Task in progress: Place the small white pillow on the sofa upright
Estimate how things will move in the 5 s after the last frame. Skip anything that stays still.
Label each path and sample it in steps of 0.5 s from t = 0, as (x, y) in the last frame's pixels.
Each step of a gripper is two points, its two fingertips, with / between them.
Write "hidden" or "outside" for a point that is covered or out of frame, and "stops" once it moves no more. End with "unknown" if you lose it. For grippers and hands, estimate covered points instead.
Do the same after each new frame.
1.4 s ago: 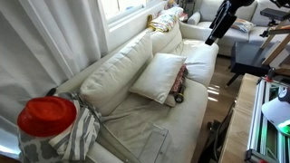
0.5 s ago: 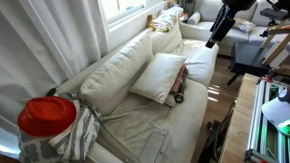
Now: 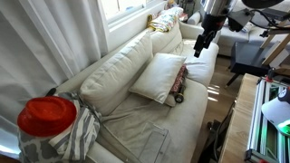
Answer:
gripper: (205, 48)/(197, 57) (197, 65)/(186, 68) (184, 68)/(171, 67) (183, 68)/(171, 67) (184, 69)/(172, 68) (183, 73)/(173, 71) (179, 76)/(169, 74) (179, 76)/(169, 74) (180, 76)/(170, 73) (179, 79)/(170, 77) (178, 81)/(169, 78)

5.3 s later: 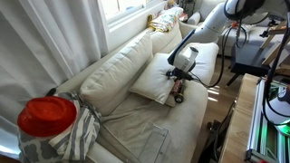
small white pillow: (158, 77) (158, 77) (156, 75) (153, 73) (150, 72) (143, 71) (149, 67) (156, 70) (150, 74) (146, 76) (150, 75)
gripper: (175, 81)/(168, 79) (172, 80)/(171, 79) (172, 76)/(171, 76) (166, 65)/(165, 65) (158, 62)/(157, 62) (148, 56)/(147, 56) (157, 50)/(156, 49) (164, 51)/(163, 51) (154, 56)/(153, 56) (151, 56)/(150, 56) (156, 51)/(155, 51)

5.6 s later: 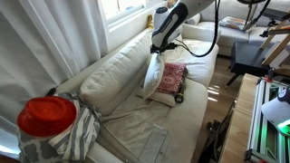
small white pillow: (154, 74) (152, 75) (148, 75) (146, 73) (143, 71) (141, 70) stops
gripper: (159, 55)/(158, 55) (154, 58)/(153, 58) (145, 58)/(144, 58) (141, 57)/(140, 56) (140, 55)/(139, 54) (140, 54)/(138, 52) (139, 55)/(132, 49) (137, 55)/(129, 49) (142, 53)/(133, 48) (149, 50)/(139, 46) (150, 48)/(140, 45)

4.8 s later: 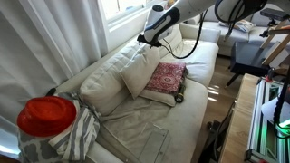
gripper: (150, 48)/(140, 45) (151, 47)/(141, 44) (160, 39)/(151, 36) (166, 40)/(158, 36) (165, 42)/(159, 36) (162, 43)/(158, 37) (160, 42)/(157, 35) (158, 43)/(153, 36) (156, 45)/(152, 41) (156, 46)/(154, 45) (154, 45)/(153, 44)

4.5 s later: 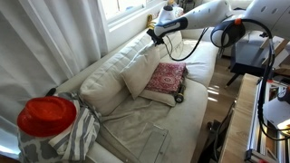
small white pillow: (140, 70) (138, 72) (136, 73) (134, 75) (134, 75) (132, 76) (127, 81) (122, 87) (118, 90) (114, 89) (113, 88)
gripper: (156, 46)/(154, 45) (153, 45)/(152, 44) (144, 45)/(143, 44) (136, 48)/(134, 47) (136, 48)/(134, 47) (135, 47)/(133, 47) (118, 54)/(116, 54) (106, 65)/(104, 66) (102, 73)/(100, 74) (96, 80)/(94, 81) (98, 81)/(93, 84)

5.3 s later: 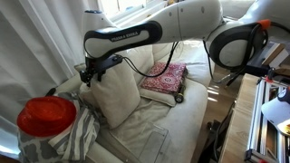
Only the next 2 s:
gripper: (99, 81)/(90, 86) (104, 75)/(91, 81) (109, 59)/(97, 63) (113, 42)/(100, 45) (116, 30)/(102, 30)

